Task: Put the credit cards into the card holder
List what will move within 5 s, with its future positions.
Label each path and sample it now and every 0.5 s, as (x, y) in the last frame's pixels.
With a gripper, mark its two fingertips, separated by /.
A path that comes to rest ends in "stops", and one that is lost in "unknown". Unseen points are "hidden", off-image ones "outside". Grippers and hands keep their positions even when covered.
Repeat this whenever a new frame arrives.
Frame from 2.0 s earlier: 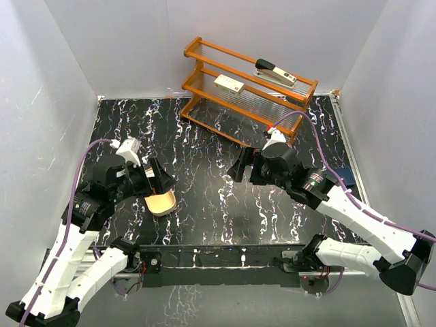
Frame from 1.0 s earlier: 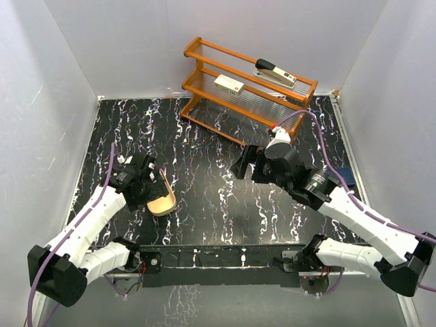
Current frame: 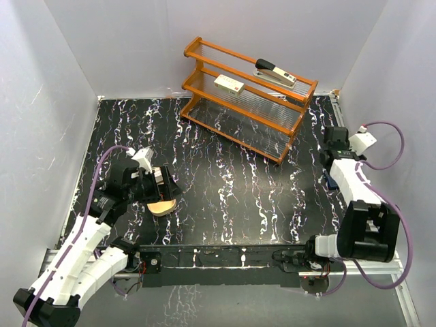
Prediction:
blue card holder: (340, 178) (340, 178) hidden (340, 178) (340, 178) (339, 178) (331, 179) (304, 183) (261, 196) (229, 206) (233, 207)
robot's right gripper: (334, 157)/(346, 170) (331, 167)/(340, 176) (320, 174)/(328, 183) (326, 167)/(338, 179) (337, 164)/(351, 177) (333, 168)/(348, 181) (326, 170)/(339, 182) (300, 174)/(314, 183) (255, 186)/(270, 188) (221, 199)/(234, 195) (230, 201)/(241, 199)

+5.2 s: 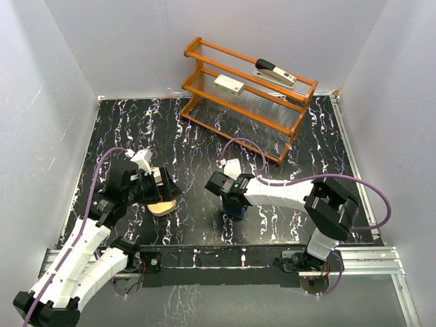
blue card holder: (235, 208) (235, 208) (229, 206) (222, 204) (215, 203) (209, 205) (205, 208) (216, 215) (216, 219) (215, 220) (220, 219)
robot's left gripper: (160, 193)/(181, 190) (161, 194)/(181, 191) (162, 195)/(182, 192) (185, 208)/(200, 201) (198, 203)/(208, 195) (202, 200)/(203, 199) (199, 202)/(201, 201) (193, 209)/(204, 202) (193, 206)/(205, 199) (191, 211)/(204, 204) (193, 215)/(205, 209)
robot's right gripper: (232, 201)/(241, 199) (238, 201)/(242, 201) (242, 202)/(244, 202) (231, 198)/(233, 197) (214, 198)/(216, 198) (209, 201)/(210, 200) (223, 202)/(224, 201) (229, 205)/(231, 205) (220, 204)/(221, 204) (224, 204)/(225, 204) (251, 210)/(253, 210)

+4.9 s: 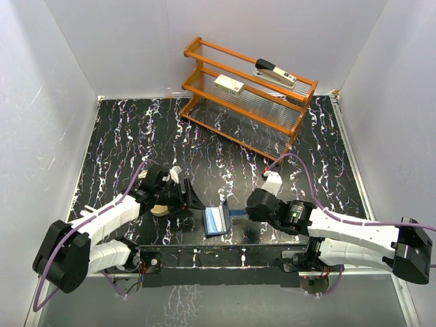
blue card holder: (217, 219) (232, 218) (222, 218) (216, 219) (211, 222) (212, 222) (214, 221) (217, 221) stops
robot's left gripper: (193, 214)/(205, 208) (198, 218)/(210, 212) (200, 215)/(212, 209) (198, 216)/(210, 209) (198, 217)/(210, 211) (198, 218)/(210, 212) (197, 219)/(209, 213) (198, 220)/(209, 214) (200, 220)/(209, 216) (206, 217)/(207, 216) (203, 214)/(204, 213)
robot's right gripper: (247, 209)/(249, 209) (254, 211)/(255, 211) (233, 207)/(234, 207) (226, 206)/(228, 206) (220, 205)/(221, 205) (235, 207)/(237, 207) (245, 211)/(246, 212) (250, 213)/(251, 214) (252, 216)/(254, 216) (250, 214)/(255, 215) (213, 203)/(227, 202)

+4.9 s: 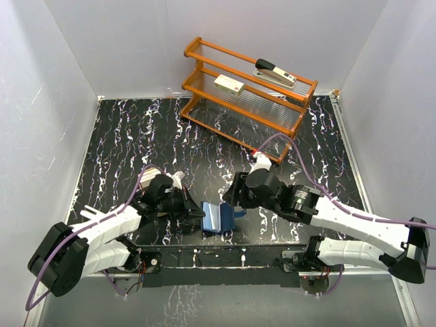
blue card holder: (219, 218) (216, 220) (215, 221) (216, 221) (216, 221) (216, 222) (217, 222) (211, 223) stops
robot's left gripper: (204, 214)/(205, 214) (201, 215)/(202, 215) (200, 217)/(201, 216) (199, 219)/(200, 218) (200, 218)/(201, 218) (200, 219)/(201, 218) (200, 219)/(201, 218) (192, 219)/(199, 214) (161, 204)/(177, 193) (140, 202)/(151, 190) (141, 202)/(148, 196)
robot's right gripper: (224, 197)/(236, 197) (203, 216)/(219, 213) (206, 225)/(222, 222) (203, 226)/(220, 223) (203, 227)/(220, 223) (216, 222)/(233, 219) (221, 211)/(232, 210) (206, 220)/(217, 219) (206, 222)/(222, 221) (204, 225)/(221, 222) (204, 225)/(220, 222)

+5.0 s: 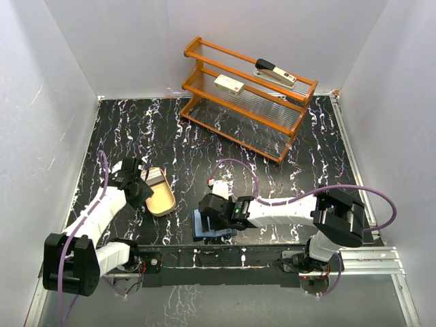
beige oval tray: (158, 191) (162, 188) (169, 186) (185, 183) (197, 182) (207, 182) stops
stack of credit cards: (154, 176) (156, 175) (163, 172) (182, 168) (197, 167) (210, 166) stops
robot's left gripper: (141, 202)/(148, 196) (149, 198)/(152, 197) (158, 194)/(160, 193) (172, 187)/(174, 187) (187, 185)/(189, 185) (194, 182)/(202, 183) (187, 172)/(200, 171) (182, 208)/(197, 203) (185, 224)/(197, 217) (187, 223)/(198, 216) (191, 225)/(201, 217)
robot's right gripper: (204, 225)/(220, 222) (204, 226)/(220, 223) (202, 228)/(218, 225) (201, 228)/(217, 225) (201, 229)/(217, 226) (201, 229)/(218, 227) (202, 229)/(218, 227) (204, 227)/(220, 226) (208, 223)/(222, 222) (214, 220)/(226, 219) (222, 224)/(233, 223)

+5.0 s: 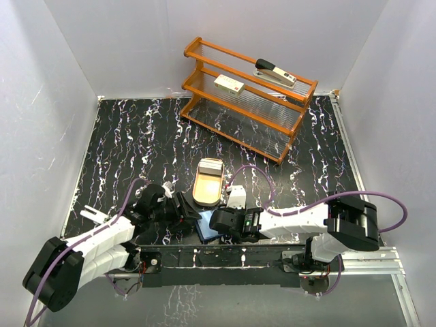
robot's left gripper: (191, 225)/(201, 217) (194, 224)/(201, 218) (198, 218)/(199, 218) (196, 221)/(197, 220) stops
robot's right gripper: (222, 224)/(233, 223) (222, 224)/(232, 223) (222, 226)/(234, 225) (215, 205)/(228, 201) (219, 175)/(235, 165) (206, 170)/(218, 157) (209, 171)/(220, 156) (211, 166)/(218, 156) (212, 164)/(217, 157) (212, 162)/(215, 158) (211, 163)/(212, 162)

